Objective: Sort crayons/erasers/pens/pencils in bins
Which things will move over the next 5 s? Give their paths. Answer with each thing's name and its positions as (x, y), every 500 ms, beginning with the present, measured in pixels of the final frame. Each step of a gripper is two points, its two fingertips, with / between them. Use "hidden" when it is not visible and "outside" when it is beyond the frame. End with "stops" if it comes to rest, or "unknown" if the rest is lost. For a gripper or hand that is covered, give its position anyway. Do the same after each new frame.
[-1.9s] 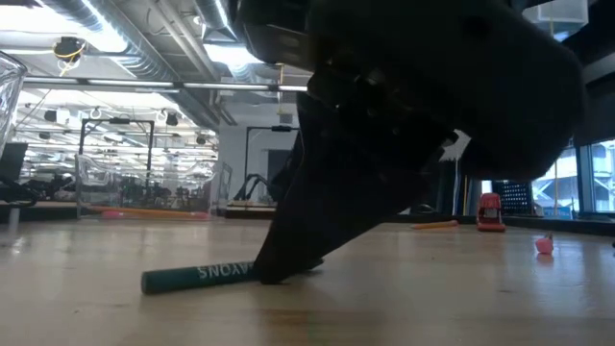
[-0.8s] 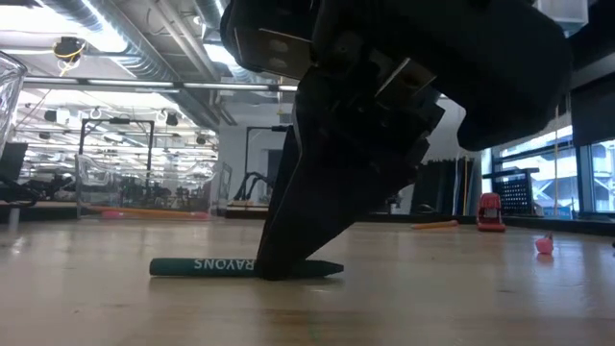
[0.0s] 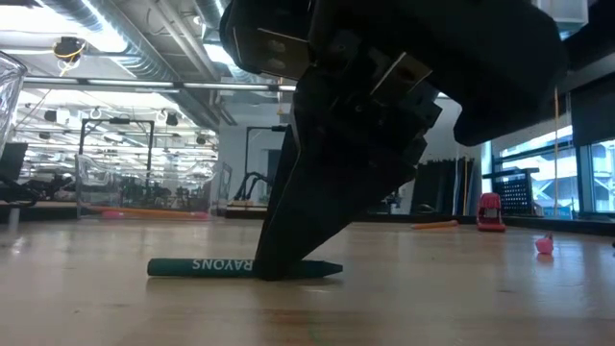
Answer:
dark green crayon: (245, 268) (267, 237) hidden hidden hidden hidden hidden hidden hidden hidden hidden
robot's right gripper: (283, 314)/(283, 310) (285, 244)/(284, 243) (297, 168)/(296, 171) (389, 38)/(386, 45) outside outside outside outside outside outside outside

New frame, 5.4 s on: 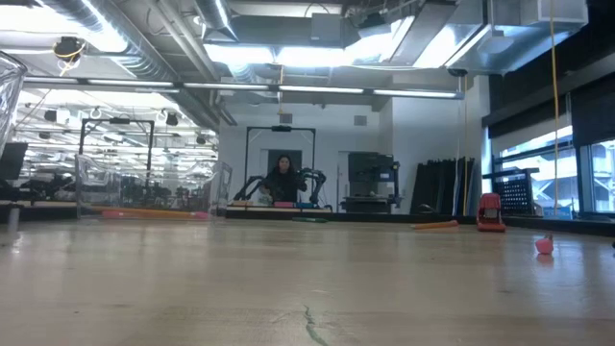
orange pencil with pink eraser cap: (546, 244) (546, 244) (546, 244) (546, 244) (546, 244) (546, 244) (546, 244) (546, 244) (557, 244) (575, 243) (579, 245)
robot's left gripper: outside outside (397, 14)/(405, 3) (545, 94)/(567, 84) (541, 192)/(566, 191) (534, 211)/(557, 211) (530, 214)/(553, 215) (531, 211)/(554, 212) (531, 212)/(554, 212) (535, 241)/(558, 244) (527, 251)/(533, 252)
robot's right gripper: outside/(610, 6) outside outside outside outside stops

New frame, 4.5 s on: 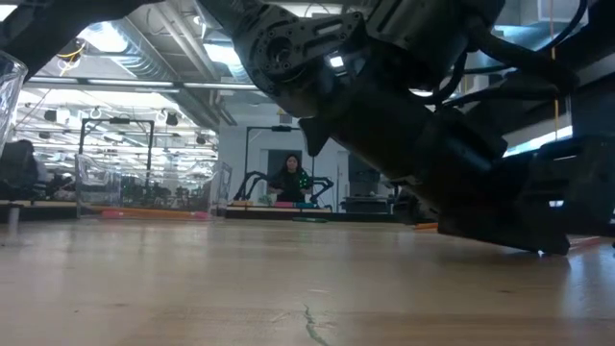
orange pencil with pink eraser cap: (575, 243) (579, 245) (553, 230) (506, 203) (410, 141) (331, 97) (252, 53) (221, 50) (155, 102) (150, 155) (159, 168)
robot's left gripper: (535, 241)/(558, 244) (527, 251)/(533, 252) (519, 246)/(519, 246) (451, 184)/(451, 184) (367, 110)/(367, 110) (271, 42)/(271, 42) (209, 11)/(209, 11) (194, 19)/(194, 19) (125, 74)/(125, 74) (121, 117)/(121, 117) (140, 134)/(140, 134)

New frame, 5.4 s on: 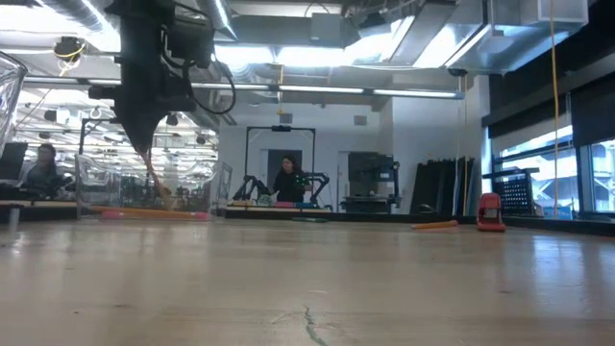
orange pencil with pink eraser cap: (157, 179) (144, 185) (144, 185) (141, 185) stops
robot's left gripper: (141, 149)/(143, 149) (139, 148)/(148, 150) (148, 148)/(157, 147) (129, 159)/(138, 159) (128, 155)/(136, 158) (113, 150)/(122, 154) (130, 148)/(138, 150) (124, 158)/(132, 160) stops

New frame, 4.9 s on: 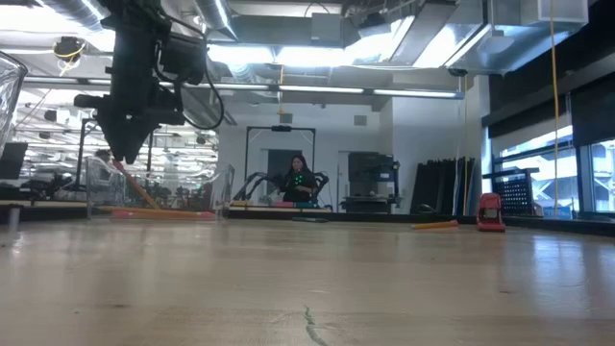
orange pencil with pink eraser cap: (136, 186) (137, 187) (137, 187) (137, 186) (137, 186) (139, 194) (142, 204) (144, 211) stops
robot's left gripper: (120, 159)/(129, 161) (119, 169)/(127, 173) (123, 158)/(131, 162) (124, 161)/(131, 164) (123, 162)/(131, 165) (113, 162)/(121, 166) (109, 153)/(116, 158) (131, 134)/(139, 136) (127, 89)/(130, 84) (132, 77)/(135, 71) (139, 75)/(140, 71)
robot's right gripper: outside outside outside outside outside outside outside outside outside (345, 82)/(347, 84) (316, 160)/(318, 162)

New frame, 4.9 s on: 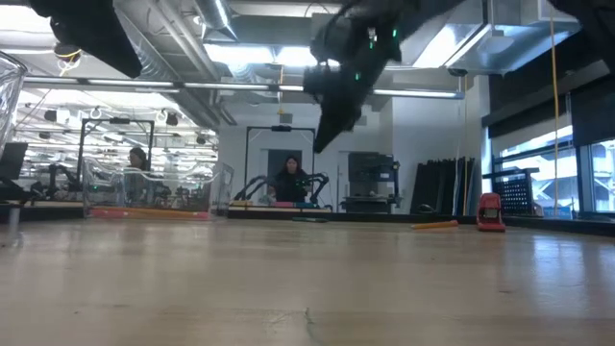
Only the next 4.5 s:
dark green crayon: (309, 219) (309, 219) (309, 219) (309, 219) (309, 219) (309, 219) (309, 219) (309, 219) (313, 219) (326, 219)
robot's left gripper: (139, 75)/(140, 71) (146, 71)/(148, 67) (164, 68)/(168, 66) (174, 86)/(179, 86) (174, 89)/(179, 89) (177, 93)/(183, 93) stops
robot's right gripper: (314, 150)/(315, 152) (309, 183)/(312, 183) (318, 195)/(319, 195) (318, 211)/(320, 210) (323, 214)/(325, 214) (312, 179)/(315, 180) (312, 207)/(315, 207) (318, 212)/(320, 212) (320, 212)/(320, 213) (327, 223)/(326, 223)

